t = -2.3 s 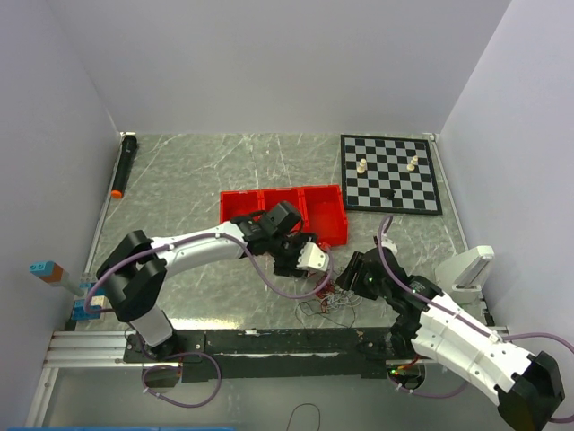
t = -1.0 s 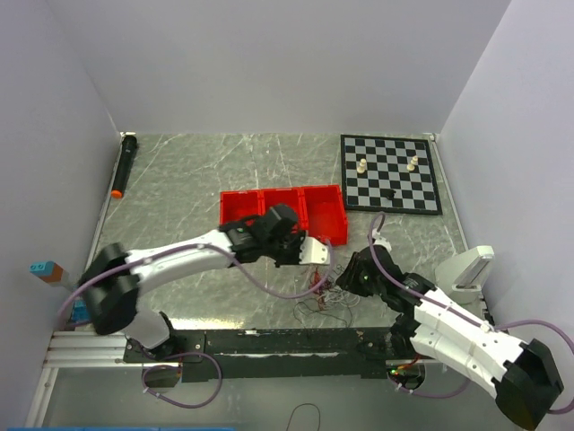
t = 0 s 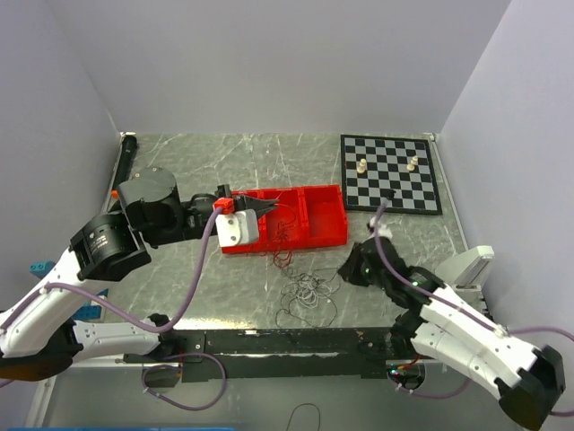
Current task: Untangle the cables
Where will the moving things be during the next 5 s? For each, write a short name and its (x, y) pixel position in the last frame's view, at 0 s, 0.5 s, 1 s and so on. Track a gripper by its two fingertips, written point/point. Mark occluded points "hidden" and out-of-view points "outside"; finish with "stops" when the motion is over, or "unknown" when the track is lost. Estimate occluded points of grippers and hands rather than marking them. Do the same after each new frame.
red cable: (283, 238) (288, 236) (286, 234) (287, 231) (282, 166) (278, 168) (260, 188) (244, 221) stops
thin black cable: (310, 286) (307, 284) (305, 284) (305, 284) (305, 284) (307, 283) (309, 283) (310, 281) (315, 272) (315, 262) (309, 256)
robot's left gripper: (280, 205)/(280, 205) (282, 204)/(282, 204) (282, 203)/(282, 203) (282, 203)/(282, 203) (273, 138)/(273, 138) (282, 144)/(282, 144) (235, 159)/(235, 159) (239, 196)/(239, 196) (230, 181)/(249, 203) (275, 215)/(277, 252) (296, 233)/(294, 265)
robot's right gripper: (339, 270)/(344, 271) (301, 264)/(317, 251) (284, 275)/(296, 253) (281, 265)/(283, 261) (300, 280)/(300, 280) (313, 277)/(313, 277) (313, 261)/(313, 261) (313, 260)/(313, 260) (313, 253)/(313, 253) (310, 235)/(310, 235) (302, 229)/(302, 229)

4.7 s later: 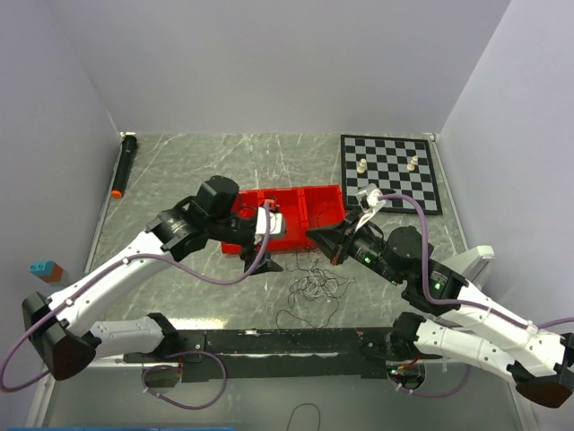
thin black cable: (314, 259) (306, 254) (298, 250) (299, 244) (305, 236) (309, 196) (307, 136) (303, 79) (303, 123) (302, 161) (290, 193)
thin black cable: (311, 286) (306, 280) (301, 274) (288, 272) (294, 278) (302, 286) (303, 289) (305, 293) (308, 288) (313, 284) (313, 284)
thin black cable: (306, 305) (301, 303) (295, 301) (284, 298) (281, 301) (289, 304) (295, 305) stops
white cable: (316, 283) (309, 277) (302, 271) (293, 271) (299, 281) (305, 283) stops
robot's left gripper: (286, 234)/(283, 269) (300, 247)/(300, 256) (297, 227)/(297, 227) (295, 213)/(295, 213) (305, 218)/(305, 218) (312, 179)/(312, 179) (299, 107)/(299, 107) (293, 41)/(293, 41) (288, 77)/(288, 77) (300, 149)/(300, 149) (287, 164)/(287, 164)
robot's right gripper: (307, 231)/(307, 231) (301, 228)/(301, 228) (309, 242)/(329, 228) (300, 271)/(322, 256) (281, 262)/(296, 246) (293, 276)/(296, 273) (314, 287)/(317, 285) (322, 293)/(332, 290) (322, 286)/(326, 285) (325, 276)/(326, 275) (326, 275)/(326, 275)

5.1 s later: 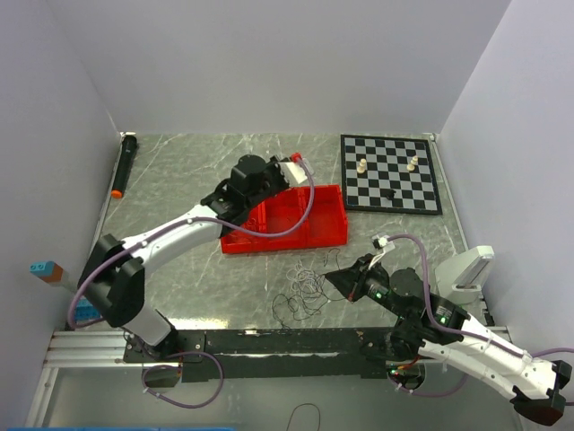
thin black cable: (289, 196) (284, 213) (283, 219) stops
thin black cable: (313, 284) (313, 284) (311, 278) (309, 272) (308, 272) (305, 273) (302, 275) (301, 264) (295, 235) (283, 204) (280, 193)
thin black cable: (296, 306) (296, 306) (294, 304) (296, 301) (300, 298) (300, 297) (298, 297) (294, 295) (285, 287) (275, 274) (279, 275)
robot's left gripper: (287, 167)/(287, 167) (285, 187)/(288, 193) (290, 192)/(296, 218) (309, 244)/(301, 273) (309, 245)/(305, 268) (290, 210)/(284, 242) (307, 222)/(300, 250) (308, 240)/(308, 240) (305, 188)/(305, 188) (293, 139)/(293, 139) (288, 126)/(288, 126)
robot's right gripper: (326, 275)/(327, 274) (326, 273)/(327, 273) (323, 266)/(323, 266) (315, 252)/(315, 252) (309, 248)/(309, 248) (306, 256)/(306, 256) (297, 262)/(297, 262) (296, 258)/(296, 257) (298, 262)/(307, 251) (297, 268)/(311, 254) (288, 268)/(302, 250)

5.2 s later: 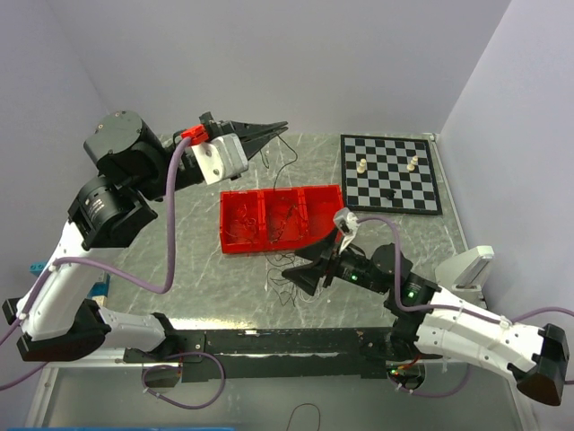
thin black cable: (281, 193) (286, 193) (281, 185) (274, 156) (284, 121) (292, 132) (292, 166) (288, 180) (287, 181) (292, 155) (294, 137)
thin black cable: (283, 277) (280, 280) (272, 297) (285, 299) (290, 286) (297, 288) (290, 292) (282, 297) (278, 300) (278, 297) (282, 288)
robot's left gripper: (289, 126)/(289, 126) (298, 130)/(298, 130) (294, 118)/(294, 118) (277, 34)/(277, 34) outside outside (304, 83)/(304, 83) (297, 96)/(297, 96) (296, 103)/(296, 103) (283, 62)/(283, 62) (285, 4)/(285, 4)
robot's right gripper: (282, 271)/(294, 251) (268, 269)/(279, 253) (278, 257)/(278, 257) (289, 278)/(289, 278) (291, 289)/(300, 284) (296, 291)/(314, 282) (317, 264)/(334, 242) (299, 255)/(320, 231) (303, 239)/(303, 239) (313, 276)/(313, 276) (316, 275)/(316, 275)

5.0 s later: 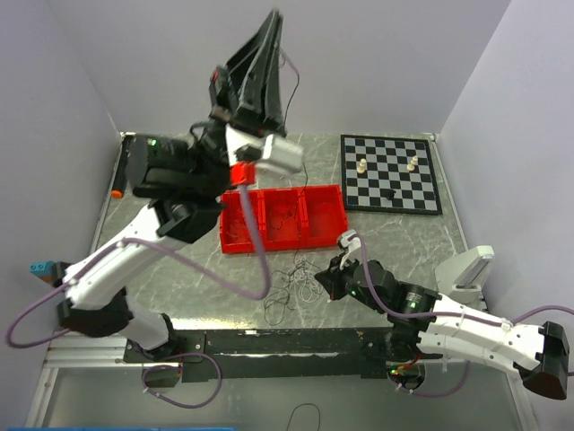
thin black cable: (296, 139) (276, 113) (186, 111) (96, 170) (68, 238) hidden (247, 130) (272, 133) (286, 119) (284, 123) (277, 115)
thin black cable: (282, 289) (288, 277) (280, 285) (249, 285) (229, 293) (265, 312) (270, 314) stops
robot's left gripper: (283, 14)/(283, 14) outside outside outside outside outside (136, 9)/(136, 9) (273, 83)/(273, 83) (278, 52)/(278, 52) (275, 65)/(275, 65) (271, 48)/(271, 48)
robot's right gripper: (316, 275)/(316, 275) (327, 291)/(327, 291) (345, 296)/(345, 296) (348, 300)/(348, 300) (349, 303)/(349, 303) (339, 287)/(344, 287) (329, 252)/(329, 252) (334, 257)/(335, 256) (334, 259)/(334, 259) stops

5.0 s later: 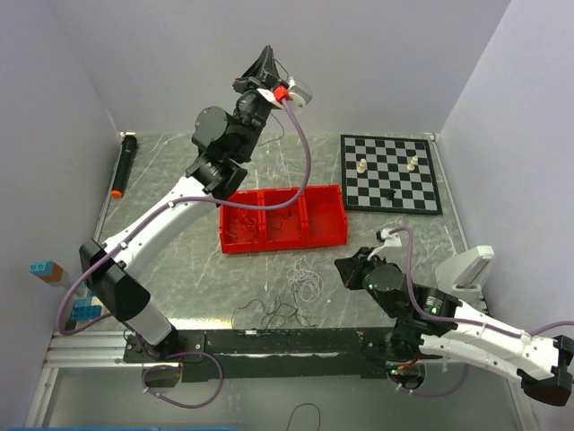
thin black cable: (276, 112) (280, 135) (284, 163) (292, 209) (291, 215) (291, 215) (290, 217) (288, 217) stops
robot's left gripper: (272, 49)/(272, 49) (266, 80)/(266, 80) (265, 96)/(265, 96) (279, 162)/(279, 162) (286, 187)/(286, 187) (287, 200)/(287, 200) (280, 198)/(285, 208) (265, 183)/(280, 205) (232, 173)/(250, 200) (225, 169)/(244, 196) (245, 218)/(247, 253)
robot's right gripper: (336, 261)/(336, 261) (337, 263)/(338, 263) (338, 264)/(338, 264) (339, 263)/(340, 263) (337, 255)/(341, 256) (316, 242)/(336, 243) (316, 235)/(316, 235) (305, 211)/(305, 211) (291, 213)/(291, 213) (280, 221)/(282, 220) (273, 217)/(295, 216)

